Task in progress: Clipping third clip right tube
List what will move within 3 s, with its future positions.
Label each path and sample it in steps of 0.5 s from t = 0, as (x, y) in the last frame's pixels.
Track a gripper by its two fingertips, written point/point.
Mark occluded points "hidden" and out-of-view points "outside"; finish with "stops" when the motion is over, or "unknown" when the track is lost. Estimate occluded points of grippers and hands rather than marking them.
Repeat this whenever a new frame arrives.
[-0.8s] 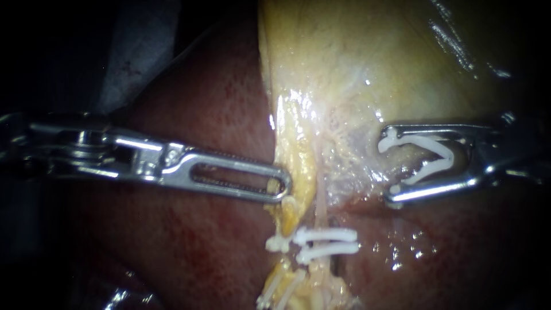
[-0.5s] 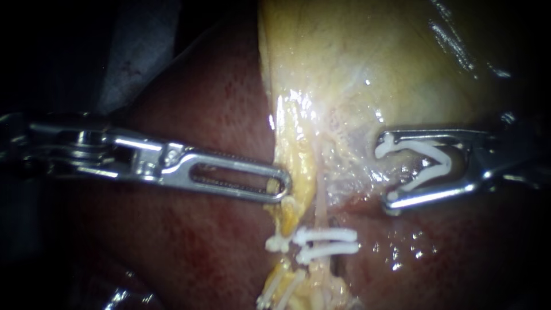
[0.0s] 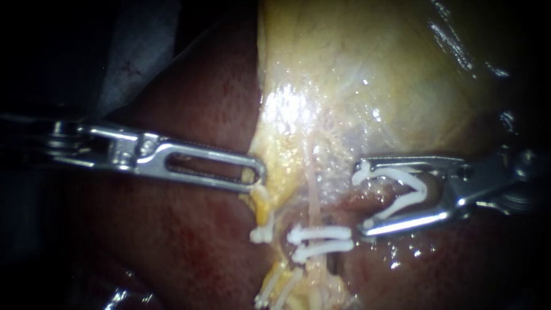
white surgical clip: (391, 191) (353, 212) (334, 202) (310, 203) (291, 200) (284, 194) (282, 190)
yellowish gallbladder tissue: (374, 92) (363, 93) (361, 92) (359, 91) (356, 89) stops
left gripper: (264, 175)/(259, 168) (229, 164)/(222, 158) (226, 169)/(219, 163) stops
right gripper: (356, 164)/(359, 232) (319, 187)/(322, 253) (299, 176)/(305, 236) (283, 175)/(280, 234) (266, 174)/(259, 231) (260, 172)/(251, 224) (258, 170)/(248, 220)

